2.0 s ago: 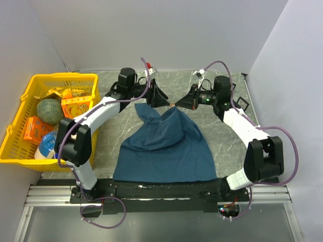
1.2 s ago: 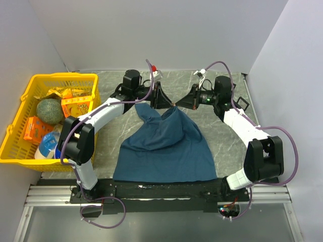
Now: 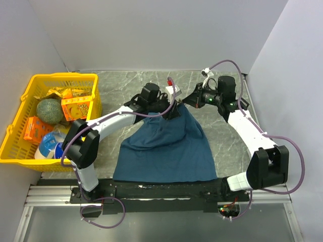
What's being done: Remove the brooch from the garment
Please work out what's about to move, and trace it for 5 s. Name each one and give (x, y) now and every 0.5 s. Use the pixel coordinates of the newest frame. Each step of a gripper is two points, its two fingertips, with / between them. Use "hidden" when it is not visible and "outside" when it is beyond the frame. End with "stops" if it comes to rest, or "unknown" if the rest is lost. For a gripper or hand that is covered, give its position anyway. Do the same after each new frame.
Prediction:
gold brooch: (181, 101) (182, 102) (184, 108) (184, 112) (185, 109) (181, 106) (176, 105) (175, 101) stops
robot's left gripper: (178, 111)/(180, 115) (177, 111)/(177, 111) (174, 107)/(174, 107) (170, 104)/(175, 110) (176, 113)/(176, 113) (180, 118)/(180, 118) (181, 118)/(183, 123) (168, 99)/(170, 107) (167, 96)/(170, 103) (170, 101)/(172, 105) (170, 101)/(171, 104)
robot's right gripper: (183, 100)/(183, 100) (185, 102)/(185, 102) (185, 106)/(185, 106) (184, 109)/(184, 109) (185, 107)/(185, 107) (181, 102)/(181, 102) (176, 102)/(176, 102) stops

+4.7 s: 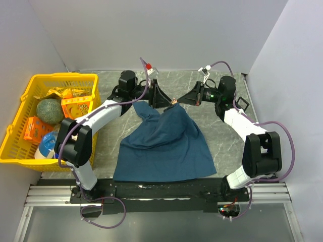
gold brooch: (174, 101) (174, 101) (174, 102) (175, 102) (175, 102) (176, 103) stops
robot's left gripper: (171, 101)/(172, 105) (171, 101)/(171, 104) (173, 104)/(173, 106) (174, 103)/(174, 105) (174, 103)/(174, 104) (175, 104)/(175, 104) stops

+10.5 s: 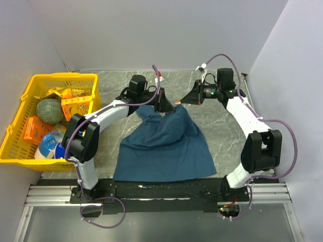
gold brooch: (178, 102) (184, 107) (186, 112) (187, 104) (184, 96) (181, 98) (181, 98) (180, 100) (176, 103) (172, 112) (169, 125)
robot's left gripper: (176, 111)/(176, 111) (174, 107)/(174, 107) (169, 102)/(169, 102) (166, 98)/(170, 102) (171, 94)/(173, 100) (179, 101)/(180, 104) (180, 101)/(181, 102) (181, 102)/(181, 102) (176, 105)/(176, 105) (170, 115)/(170, 115) (165, 127)/(165, 127)
robot's right gripper: (181, 101)/(181, 101) (184, 105)/(184, 105) (187, 109)/(187, 109) (189, 101)/(189, 101) (186, 94)/(186, 94) (183, 96)/(183, 96) (183, 97)/(183, 97) (183, 98)/(183, 98) (192, 93)/(192, 92) (182, 102)/(183, 99) (174, 122)/(174, 118)

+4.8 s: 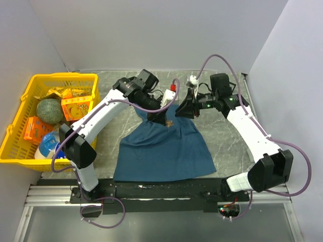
gold brooch: (170, 124) (168, 127) (169, 129) (170, 129) (169, 130) (169, 128) (173, 117) (178, 109) (179, 109) (180, 107) (181, 106)
robot's left gripper: (167, 125)/(167, 125) (165, 128)/(165, 128) (166, 130)/(166, 130) (168, 130)/(168, 130) (168, 131)/(168, 131) (166, 122)/(166, 125) (161, 101)/(162, 105) (174, 104)/(175, 108) (178, 107)/(178, 110) stops
robot's right gripper: (175, 115)/(175, 111) (172, 127)/(172, 124) (171, 127)/(171, 124) (170, 128)/(170, 125) (170, 128)/(170, 127) (171, 125)/(171, 125) (176, 109)/(176, 109) (180, 106)/(180, 105) (181, 105)/(181, 105) (183, 104)/(183, 104) (184, 103)/(184, 102)

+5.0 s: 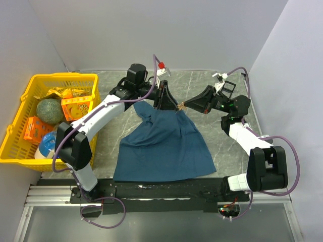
gold brooch: (181, 106) (181, 106) (181, 106) (181, 107) (178, 113) (172, 122) (171, 125) stops
robot's left gripper: (179, 107)/(179, 109) (179, 108)/(179, 109) (180, 108)/(180, 109) (180, 109)/(180, 109) (172, 113)/(172, 113) (169, 125)/(169, 125) stops
robot's right gripper: (184, 103)/(184, 102) (184, 103)/(184, 102) (184, 103)/(184, 102) (184, 105)/(184, 103) (188, 104)/(188, 98) (175, 120)/(176, 114) (172, 123)/(172, 119) (171, 123)/(172, 122) (171, 123)/(171, 122) stops

